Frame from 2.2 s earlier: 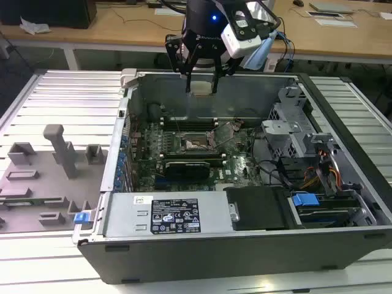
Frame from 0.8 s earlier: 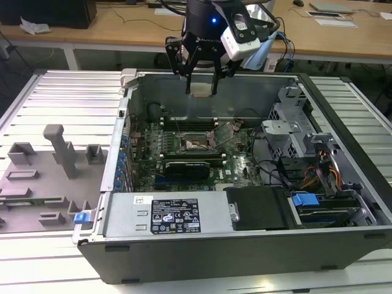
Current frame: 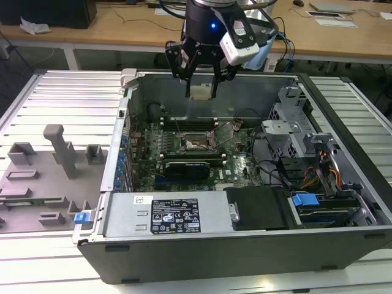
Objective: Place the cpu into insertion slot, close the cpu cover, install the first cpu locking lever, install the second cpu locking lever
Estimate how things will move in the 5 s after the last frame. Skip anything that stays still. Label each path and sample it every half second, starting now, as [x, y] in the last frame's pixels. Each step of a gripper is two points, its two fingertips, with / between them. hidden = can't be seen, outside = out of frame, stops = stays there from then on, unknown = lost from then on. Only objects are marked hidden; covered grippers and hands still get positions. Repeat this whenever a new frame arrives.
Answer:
square silver CPU: [201, 92] [201, 94] [201, 95] [200, 97] [200, 98] [200, 101] [200, 104] [200, 107] [199, 110] [200, 112] [200, 114]
gripper: [211, 97]/[189, 96] [211, 98]/[189, 97] [211, 99]/[189, 98] [211, 100]/[189, 99] [211, 102]/[189, 101] [210, 105]/[189, 104] [210, 108]/[189, 107] [209, 110]/[189, 110] [209, 113]/[189, 112] [210, 116]/[190, 115] [210, 117]/[190, 116]

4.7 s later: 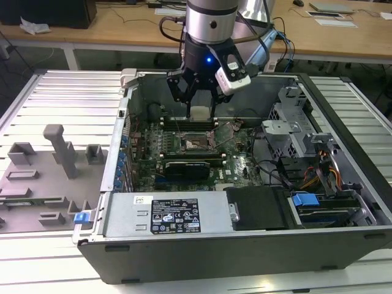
gripper: [210, 116]/[190, 116] [210, 117]/[190, 116] [211, 118]/[191, 116] [211, 119]/[192, 115] [212, 119]/[192, 115] [212, 120]/[193, 115] [212, 121]/[194, 114] [212, 123]/[196, 114] [212, 124]/[197, 114] stops

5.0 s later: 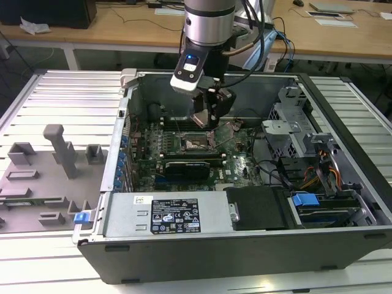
square silver CPU: [202, 119] [202, 120] [202, 120] [202, 121] [202, 122] [202, 123] [202, 125] [202, 127] [201, 128] stops
gripper: [211, 126]/[199, 114] [211, 127]/[201, 115] [210, 128]/[202, 115] [209, 128]/[203, 115] [208, 130]/[204, 116] [207, 132]/[205, 118] [206, 134]/[205, 120] [205, 135]/[204, 121] [205, 136]/[203, 123] stops

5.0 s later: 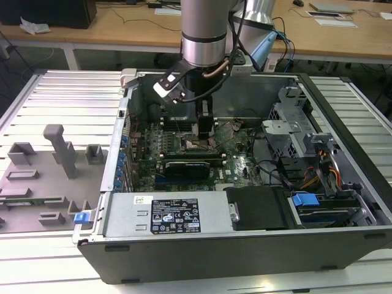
square silver CPU: [200, 130] [199, 132] [199, 134] [198, 135] [198, 135] [197, 136] [197, 137] [196, 138] stops
gripper: [203, 139]/[202, 126] [203, 141]/[201, 128] [201, 142]/[200, 129] [201, 142]/[199, 130] [200, 142]/[199, 129] [199, 143]/[198, 130] [198, 144]/[196, 131] [197, 146]/[196, 133] [197, 147]/[196, 135] stops

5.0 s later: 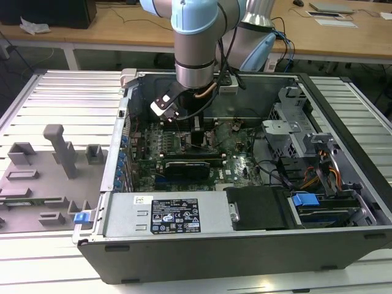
gripper: [196, 149]/[195, 136] [196, 149]/[195, 136] [196, 149]/[195, 136] [196, 149]/[195, 135] [197, 147]/[195, 132] [197, 147]/[195, 132] [197, 145]/[196, 135] [196, 140]/[196, 140] [196, 140]/[196, 140] [196, 137]/[196, 137] [196, 136]/[196, 135]

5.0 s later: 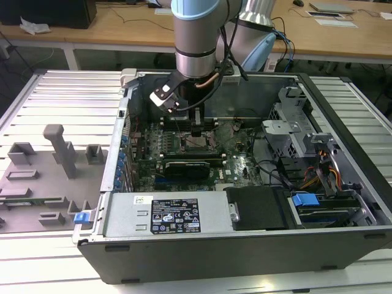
gripper: [196, 136]/[196, 135] [196, 135]/[196, 135] [196, 133]/[196, 133] [197, 131]/[197, 131] [197, 129]/[197, 129] [197, 127]/[197, 127] stops

